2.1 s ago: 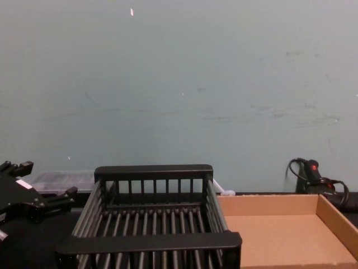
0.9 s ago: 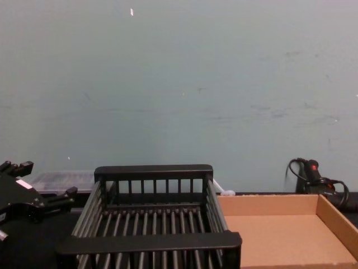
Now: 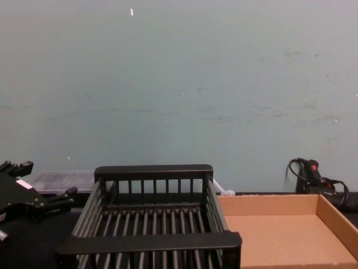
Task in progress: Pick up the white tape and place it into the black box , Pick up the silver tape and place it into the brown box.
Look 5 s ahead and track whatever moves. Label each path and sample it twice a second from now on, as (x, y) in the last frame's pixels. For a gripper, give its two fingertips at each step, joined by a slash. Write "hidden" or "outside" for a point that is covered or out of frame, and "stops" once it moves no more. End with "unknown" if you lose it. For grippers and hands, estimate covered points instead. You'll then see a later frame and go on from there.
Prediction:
white tape roll: hidden hidden hidden hidden (352, 263) (354, 248) (329, 224) (297, 206) (267, 198) (241, 197) (218, 196)
right gripper: outside outside outside outside outside outside (339, 208)/(343, 204) (306, 191)/(310, 186) (276, 182)/(281, 177) (250, 180)/(254, 176) (228, 179)/(232, 174)

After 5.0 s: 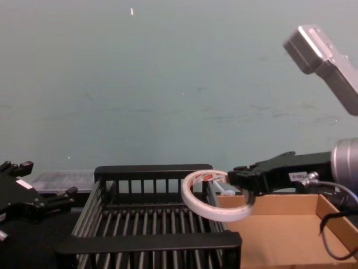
white tape roll: (218, 196) (201, 197) (192, 201) (190, 223) (185, 246) (183, 252) stops
right gripper: (228, 179)/(232, 174) (211, 180)/(215, 176) (201, 184)/(205, 180) (199, 185)/(206, 179) (194, 188)/(209, 177) (188, 192)/(215, 174) (197, 191)/(231, 170) (227, 186)/(261, 166) (254, 215)/(287, 189) (268, 245)/(301, 222) (275, 260)/(309, 249)

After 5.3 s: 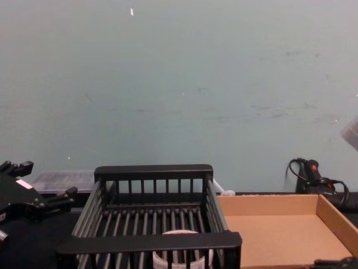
right gripper: (280, 268)/(314, 265) outside outside outside outside outside outside outside outside (302, 268)/(307, 268) (303, 248)/(308, 244)

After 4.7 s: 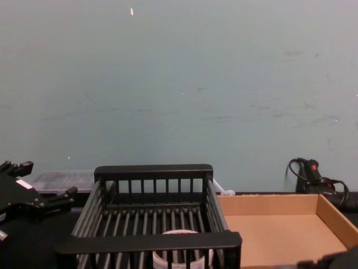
silver tape roll: (290, 268) (308, 247) (313, 231) (311, 226) (311, 229) (312, 242) (313, 254) stops
right gripper: (298, 268)/(302, 265) (307, 234)/(312, 230) (314, 220)/(319, 216) (313, 215)/(318, 211) (311, 216)/(319, 210) (304, 219)/(327, 206) (298, 221)/(336, 202) (298, 208)/(338, 189) (307, 193)/(348, 168) (314, 197)/(355, 180) (317, 199)/(357, 185)

